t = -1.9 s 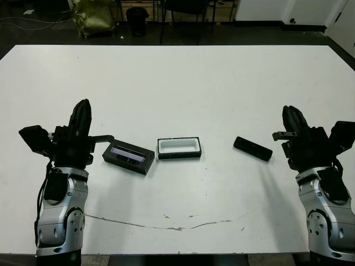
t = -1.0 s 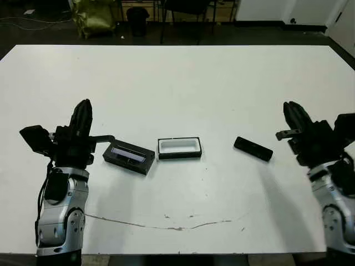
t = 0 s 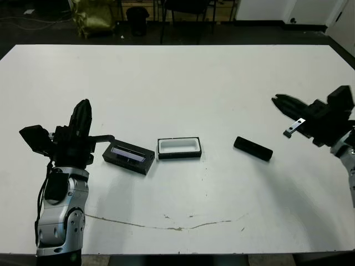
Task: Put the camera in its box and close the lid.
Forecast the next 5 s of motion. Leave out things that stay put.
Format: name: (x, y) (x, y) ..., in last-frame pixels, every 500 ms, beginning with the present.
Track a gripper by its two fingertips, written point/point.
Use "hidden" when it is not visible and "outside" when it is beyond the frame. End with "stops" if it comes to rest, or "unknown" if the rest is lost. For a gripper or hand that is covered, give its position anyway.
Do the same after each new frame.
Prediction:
right gripper: (272, 99)/(276, 95) (262, 112)/(269, 101) (253, 126)/(263, 108) (248, 135)/(258, 116) (250, 138)/(255, 128) (248, 150)/(255, 125) (245, 154)/(256, 125) (244, 156)/(254, 129) (245, 154)/(253, 136) (247, 151)/(253, 139) (249, 149)/(254, 139)

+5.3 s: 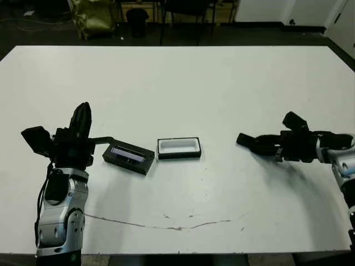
slim black camera: (256, 146) (233, 119) (217, 123) (201, 128) (191, 131) (189, 131) (189, 135) stops
left gripper: (84, 103)/(88, 102) (86, 104)/(89, 103) (87, 104)/(91, 103) (89, 104)/(92, 104) (89, 104)/(93, 104) stops
right gripper: (250, 149)/(255, 139) (227, 126)/(230, 112) (213, 130)/(214, 117) (198, 135)/(198, 122) (189, 138)/(188, 125) (187, 138)/(186, 125) (187, 142)/(185, 130) (188, 142)/(186, 129) (190, 141)/(187, 129) stops

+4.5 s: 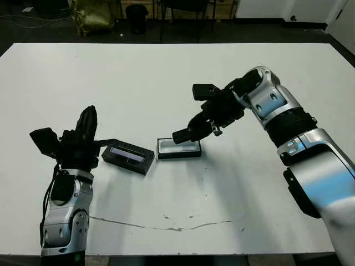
slim black camera: (190, 134) (190, 136) (189, 138) (187, 140) (184, 142) (182, 141) (182, 137) (182, 136) (182, 136) (180, 136) (176, 137)
right gripper: (191, 140)/(187, 128) (191, 143)/(187, 131) (190, 145)/(186, 133) (188, 147)/(184, 135) (186, 149)/(181, 136) (184, 148)/(180, 135) (184, 145)/(180, 132) (185, 143)/(180, 130) (184, 144)/(180, 131) (182, 144)/(178, 131) (179, 144)/(175, 131)

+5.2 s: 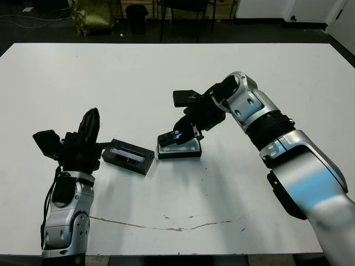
slim black camera: (175, 137) (175, 137) (177, 141) (178, 144) stops
right gripper: (177, 144)/(173, 131) (178, 145)/(174, 132) (180, 147)/(175, 135) (181, 150)/(177, 137) (181, 151)/(176, 138) (179, 151)/(174, 138) (180, 150)/(174, 138) (184, 151)/(174, 128) (187, 150)/(175, 119) (182, 138)/(175, 107) (187, 119)/(189, 102)

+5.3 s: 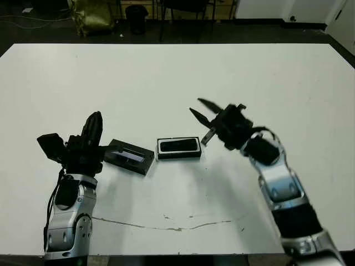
left gripper: (96, 112)/(99, 111) (97, 112)/(100, 111) (96, 112)/(99, 111) (96, 112)/(99, 112) (96, 113)/(99, 112) (96, 113)/(99, 112) (90, 109)/(93, 109) (84, 98)/(88, 97) (106, 97)/(108, 94) (129, 95)/(128, 91) (124, 129)/(127, 116)
right gripper: (189, 108)/(197, 99) (185, 113)/(189, 109) (183, 120)/(186, 116) (180, 133)/(184, 130) (186, 138)/(190, 134) (208, 122)/(213, 118) (246, 104)/(253, 101) (264, 121)/(270, 119) (261, 124)/(267, 122) (257, 127)/(263, 126) (257, 129)/(263, 127)

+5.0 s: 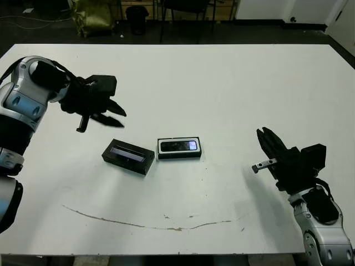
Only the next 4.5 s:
left gripper: (124, 127)/(126, 116) (115, 157)/(130, 126) (107, 161)/(122, 130) (103, 163)/(118, 132) (106, 163)/(121, 132) (109, 164)/(125, 133) (111, 167)/(128, 137) (114, 168)/(130, 138) (119, 165)/(130, 139) (115, 163)/(124, 142)
right gripper: (257, 129)/(263, 127) (258, 131)/(263, 130) (258, 134)/(263, 132) (257, 136)/(263, 134) (256, 138)/(261, 136) (255, 139)/(261, 138) (254, 140)/(260, 139) stops

